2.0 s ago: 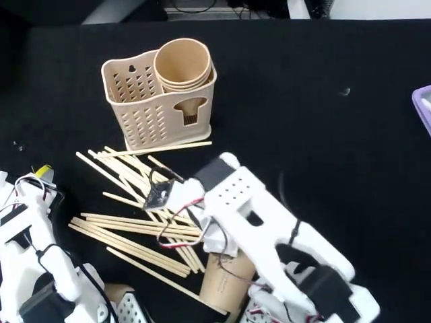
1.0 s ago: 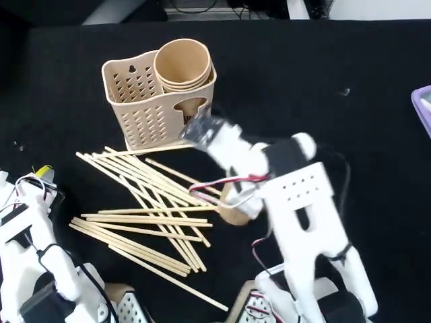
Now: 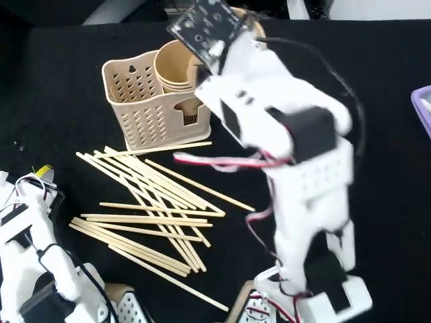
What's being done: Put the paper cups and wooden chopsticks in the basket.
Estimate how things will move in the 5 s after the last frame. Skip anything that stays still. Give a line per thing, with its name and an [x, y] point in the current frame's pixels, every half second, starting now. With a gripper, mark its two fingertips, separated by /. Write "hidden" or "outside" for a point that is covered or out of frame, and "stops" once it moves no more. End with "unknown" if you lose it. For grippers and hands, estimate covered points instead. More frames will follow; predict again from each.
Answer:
brown paper cup: [224, 51] [211, 57] [198, 62] [185, 67] stops
wooden chopstick: [127, 187] [127, 187] [127, 187] [127, 187] [127, 187] [127, 187] [121, 195] [112, 208] [102, 221] stops
right gripper: [201, 66]/[234, 43] [188, 62]/[224, 44] [175, 59]/[215, 44] [162, 55]/[205, 44] [183, 98]/[221, 81] [178, 175]/[203, 154] [173, 217]/[190, 195] [180, 220]/[196, 200] [187, 223]/[201, 205] [181, 224]/[194, 206] [175, 225]/[187, 207]

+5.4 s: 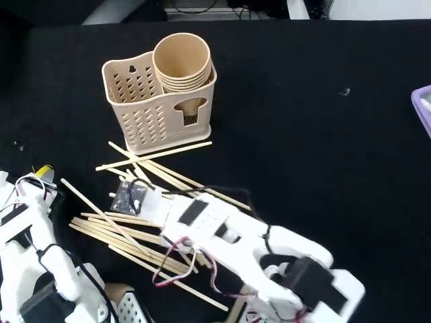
wooden chopstick: [106, 217] [97, 233] [91, 245] stops
wooden chopstick: [167, 209] [156, 203] [149, 200] [162, 210] [167, 208] [168, 206] [160, 164] [149, 111] [139, 58] [114, 30] [119, 78]
right gripper: [170, 226]/[182, 209] [174, 222]/[183, 209] [179, 219]/[186, 210] [185, 219]/[191, 211] [187, 219]/[193, 211] [179, 215]/[184, 207] [167, 175]/[174, 169] [155, 126]/[163, 122] [143, 78]/[153, 75] [103, 21]/[114, 18] [112, 20]/[132, 12]

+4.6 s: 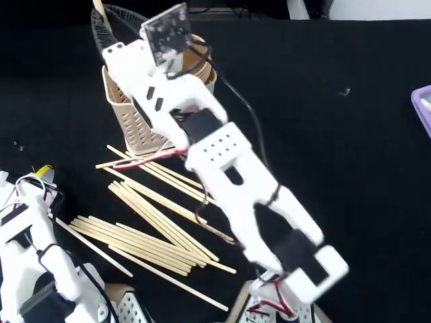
wooden chopstick: [91, 245] [91, 245] [91, 245] [91, 245] [89, 243] [81, 238] [81, 238] [81, 238] [79, 241] [83, 235] [88, 238]
wooden chopstick: [131, 245] [131, 245] [131, 245] [131, 245] [131, 245] [131, 245] [131, 245] [131, 245] [131, 245] [176, 255] [175, 257]
wooden chopstick: [108, 26] [122, 91] [125, 105] stops
wooden chopstick: [147, 240] [147, 240] [147, 240] [147, 240] [147, 240] [147, 240] [147, 240] [147, 242] [140, 243] [156, 223] [194, 209]
left gripper: [47, 166]/[53, 171] [47, 166]/[53, 171] [47, 166]/[53, 171] [46, 167]/[52, 172] [41, 169]/[47, 174] [26, 176]/[32, 181] outside outside outside outside outside
right gripper: [94, 9]/[104, 6] [116, 23]/[139, 13] [164, 125]/[187, 105] [162, 202]/[181, 180] [145, 255]/[161, 233] [130, 258]/[146, 234] [128, 257]/[143, 234] [128, 257]/[139, 240] [130, 253]/[137, 242] [161, 232]/[167, 224] [188, 220]/[198, 206]

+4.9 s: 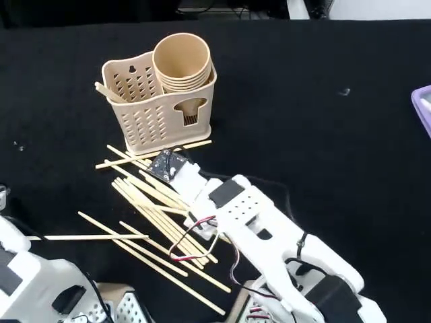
wooden chopstick: [159, 223] [159, 223] [159, 223] [158, 225] [158, 225] [157, 224] [156, 222] [156, 221] [140, 120] [113, 51] [127, 26]
wooden chopstick: [193, 207] [198, 214] [198, 214] [198, 217] stops
left gripper: outside outside outside [20, 184]/[32, 191] [35, 177]/[44, 183] [35, 176]/[43, 181] [35, 175]/[42, 180] [35, 175]/[42, 180] [40, 173]/[46, 177] [43, 176]/[48, 180] [44, 175]/[49, 179]
right gripper: [193, 218]/[202, 206] [168, 227]/[183, 207] [174, 219]/[185, 203] [174, 219]/[189, 201] [160, 233]/[175, 215] [161, 231]/[171, 219] [162, 228]/[167, 221] [163, 227]/[168, 221] [160, 145]/[167, 139] [121, 68]/[130, 61] [114, 11]/[124, 7]

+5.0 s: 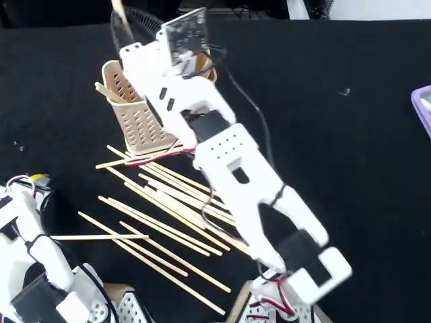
wooden chopstick: [127, 26] [122, 40] [133, 87] stops
wooden chopstick: [200, 185] [200, 185] [200, 185] [200, 185] [200, 185] [200, 185] [195, 192] [189, 218] [179, 217] [175, 207] [172, 188]
wooden chopstick: [158, 174] [158, 174] [158, 174] [158, 174] [158, 174] [158, 174] [153, 189] [146, 209] [143, 213] [144, 206] [146, 192]
right gripper: [114, 11]/[124, 7] [114, 34]/[124, 30] [117, 41]/[133, 34] [146, 66]/[164, 59] [160, 125]/[176, 111] [174, 184]/[189, 163] [181, 207]/[189, 195] [185, 225]/[190, 217] [181, 225]/[186, 217] [174, 211]/[179, 205] [163, 192]/[170, 184]

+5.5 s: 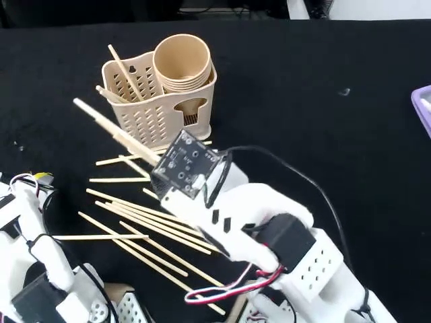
wooden chopstick: [168, 170] [197, 213] [233, 218] [234, 213] [233, 211] [232, 213] [202, 170] [172, 127] [141, 84] [131, 66] [121, 47]
right gripper: [152, 172]/[160, 164] [183, 215]/[191, 206] [229, 226]/[239, 212] [236, 227]/[251, 210] [229, 223]/[244, 205] [222, 215]/[230, 205] [196, 181]/[206, 171] [170, 146]/[181, 137] [143, 112]/[156, 104] [129, 83]/[141, 76] [115, 54]/[126, 48]

